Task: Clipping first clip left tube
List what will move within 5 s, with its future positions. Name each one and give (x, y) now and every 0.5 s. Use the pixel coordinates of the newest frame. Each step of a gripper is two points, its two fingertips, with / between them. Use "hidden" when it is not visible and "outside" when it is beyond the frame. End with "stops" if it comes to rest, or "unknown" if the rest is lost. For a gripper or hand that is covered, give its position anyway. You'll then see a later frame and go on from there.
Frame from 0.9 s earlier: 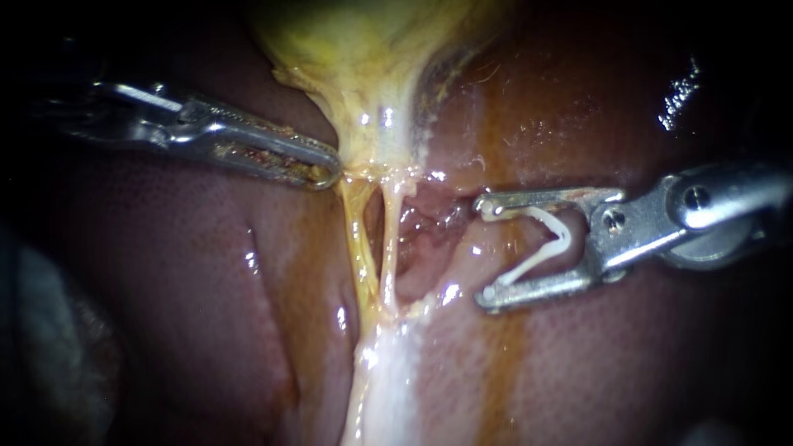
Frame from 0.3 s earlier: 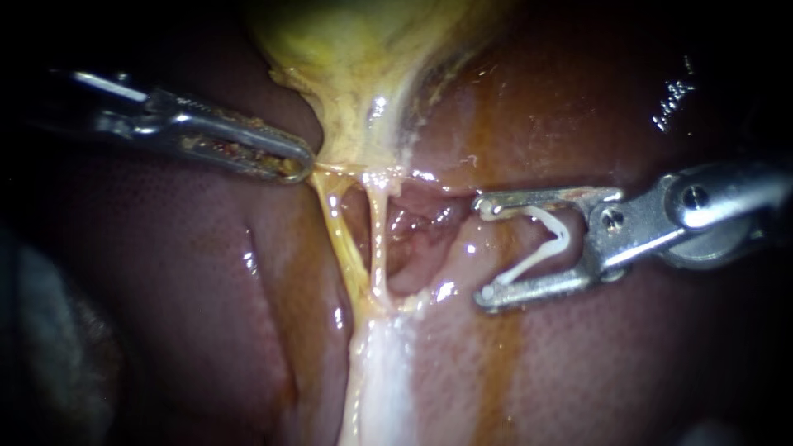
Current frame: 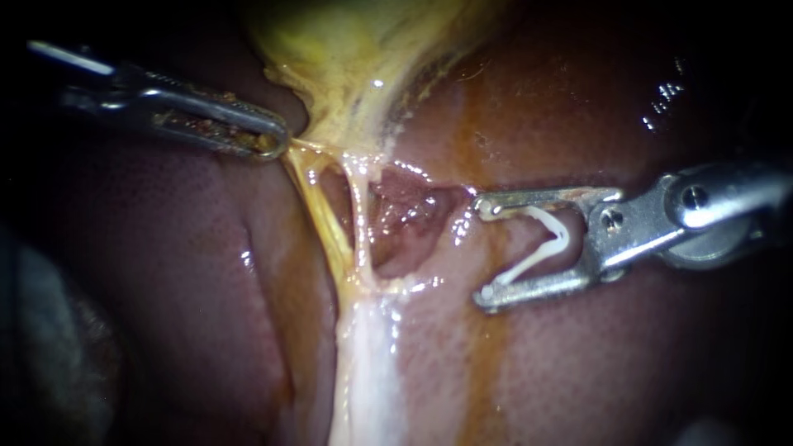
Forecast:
white surgical clip: (534, 244) (511, 243) (434, 253) (397, 257) (378, 263) (380, 264) (363, 271) (345, 286) (328, 302) (312, 319) (309, 315)
yellow cystic duct: (322, 221) (317, 216) (318, 217) (318, 217) (320, 218) (322, 219) (319, 219) (313, 227) (306, 236) (299, 245) (298, 243)
pale pink cystic artery: (362, 224) (356, 221) (357, 222) (358, 222) (364, 221) (369, 221) (364, 222) (358, 226) (351, 232) (345, 238) (344, 237)
right gripper: (476, 206)/(477, 300) (455, 206)/(451, 297) (383, 223)/(369, 304) (352, 228)/(334, 304) (336, 237)/(317, 307) (340, 241)/(325, 307) (330, 245)/(307, 315) (308, 259)/(288, 331) (284, 276)/(270, 349) (260, 293)/(253, 367) (255, 294)/(249, 357)

